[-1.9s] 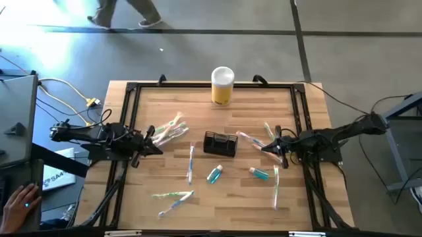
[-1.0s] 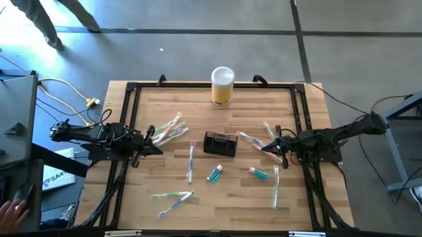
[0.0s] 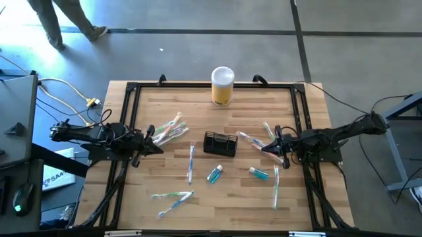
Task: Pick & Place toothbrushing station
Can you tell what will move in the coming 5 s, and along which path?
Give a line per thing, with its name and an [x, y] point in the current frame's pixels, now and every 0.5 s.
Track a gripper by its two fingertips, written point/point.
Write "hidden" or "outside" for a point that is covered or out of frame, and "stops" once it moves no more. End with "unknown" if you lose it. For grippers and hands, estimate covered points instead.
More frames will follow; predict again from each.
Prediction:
wrapped purple toothbrush: [255, 141] [255, 141] [255, 141] [255, 141] [256, 141] [256, 140] [258, 139] [263, 139] [260, 138] [244, 135] [229, 132]
robot's right gripper: [261, 150]/[261, 149] [262, 138]/[262, 138] [259, 141]/[260, 138] [248, 138]/[252, 131] [246, 140]/[250, 133] [247, 136]/[248, 133] [249, 132]/[249, 132] [253, 129]/[253, 129] [245, 141]/[245, 141] [241, 124]/[241, 124] [226, 127]/[226, 127]

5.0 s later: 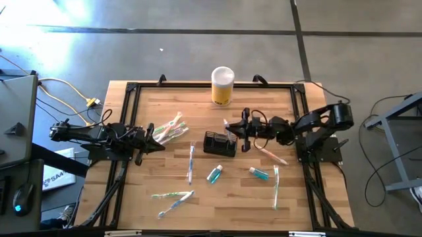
robot's right gripper: [226, 127]/[226, 127] [227, 128]/[227, 127] [227, 128]/[227, 127] [226, 131]/[227, 128] [225, 134]/[227, 125] [232, 135]/[236, 125] [248, 163]/[248, 153] [251, 177]/[250, 167] [250, 176]/[250, 166] [253, 172]/[254, 162] [253, 172]/[254, 163]

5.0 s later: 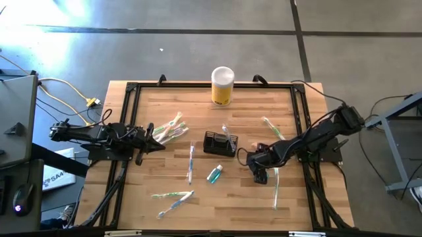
small blue mouthwash bottle: [260, 173] [262, 173] [264, 172] [266, 171] [267, 175] [266, 188] stops
wrapped green toothbrush: [276, 188] [276, 188] [276, 188] [276, 188] [278, 188] [284, 188] stops
robot's right gripper: [253, 172]/[254, 163] [254, 170]/[256, 161] [256, 166]/[259, 157] [259, 167]/[264, 159] [266, 162]/[266, 162] [266, 161]/[266, 160] [264, 158]/[264, 158] [269, 177]/[272, 173] [262, 186]/[271, 179] [262, 186]/[271, 179] [263, 190]/[271, 182]

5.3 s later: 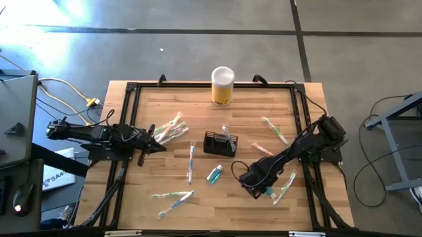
small blue mouthwash bottle: [268, 191] [264, 185] [228, 171] [219, 175] [217, 181] [216, 181] [215, 181] [215, 181] [214, 176] [209, 167] [208, 165]
robot's left gripper: [166, 151]/[166, 151] [167, 150]/[167, 150] [159, 154]/[159, 154] [192, 168]/[192, 168] [211, 174]/[211, 175] [214, 168]/[209, 180] [216, 165]/[210, 180] [214, 162]/[206, 177] [211, 156]/[201, 171] [209, 154]/[200, 169] [209, 152]/[201, 167]
robot's right gripper: [265, 187]/[269, 183] [258, 183]/[261, 179] [221, 172]/[221, 167] [213, 182]/[212, 176] [217, 189]/[216, 184] [215, 186]/[214, 182] [211, 180]/[211, 176] [215, 189]/[215, 186] [214, 182]/[215, 179] [210, 172]/[210, 168] [210, 172]/[210, 168]

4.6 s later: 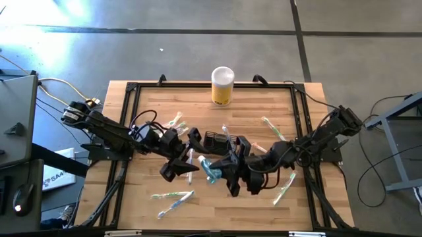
robot's right gripper: [210, 172]/[210, 168] [210, 172]/[210, 168] [207, 165]/[208, 161] [208, 167]/[209, 163] [209, 168]/[210, 164] [208, 167]/[209, 163] [208, 168]/[209, 164] [210, 168]/[210, 164] [209, 168]/[210, 164] [209, 169]/[210, 165] [207, 169]/[209, 158]

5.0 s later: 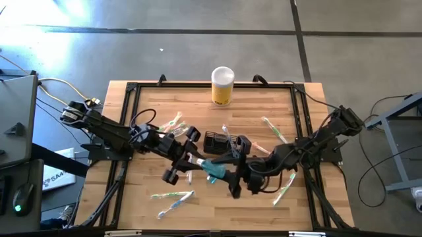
small blue mouthwash bottle: [211, 168] [210, 166] [211, 163] [207, 159] [209, 154] [215, 152] hidden hidden hidden [217, 138] [217, 138]
robot's left gripper: [208, 160]/[206, 166] [208, 160]/[205, 165] [206, 155]/[204, 160] [200, 152]/[199, 157] [204, 151]/[203, 156] [211, 150]/[211, 154] [213, 141]/[212, 146] [214, 140]/[213, 144] [214, 135]/[214, 138] stops
robot's right gripper: [207, 169]/[209, 158] [208, 165]/[212, 152] [231, 149]/[238, 140] [238, 151]/[244, 143] [244, 151]/[249, 142] [257, 142]/[263, 134] stops

